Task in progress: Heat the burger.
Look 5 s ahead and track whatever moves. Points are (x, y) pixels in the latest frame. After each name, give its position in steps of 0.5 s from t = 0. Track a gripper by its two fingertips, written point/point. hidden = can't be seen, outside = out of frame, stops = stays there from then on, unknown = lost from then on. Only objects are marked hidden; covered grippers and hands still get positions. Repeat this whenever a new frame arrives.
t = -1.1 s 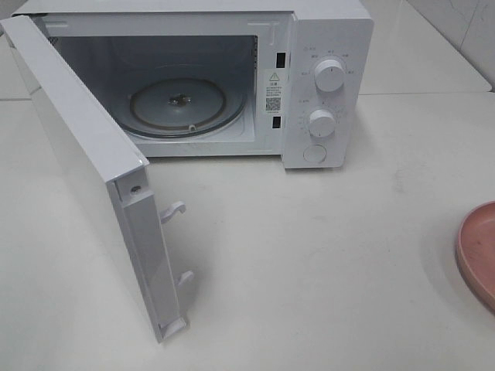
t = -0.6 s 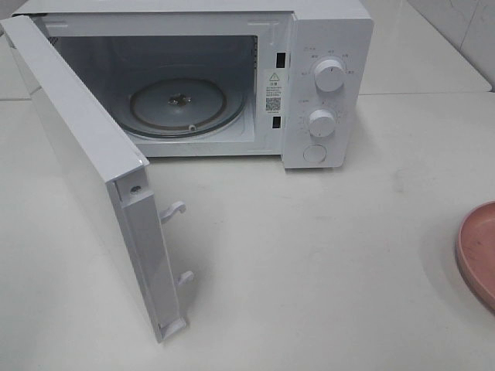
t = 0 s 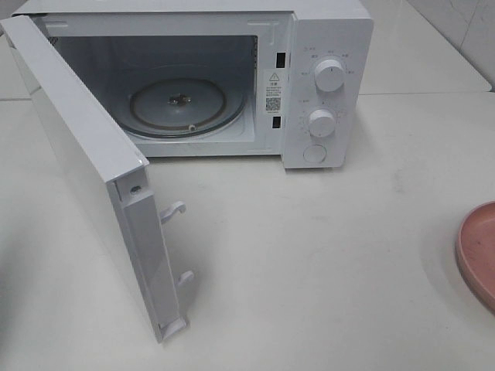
white microwave door: (90, 161) (90, 161) (148, 125) (155, 108) (159, 97) stops
black robot gripper: outside (22, 165)/(3, 124) (143, 159)/(126, 117) (216, 132)/(191, 97) (275, 117)/(245, 87) (285, 119)/(255, 92) (260, 128)/(224, 105) (183, 148)/(123, 136) (105, 168)/(22, 166) outside outside

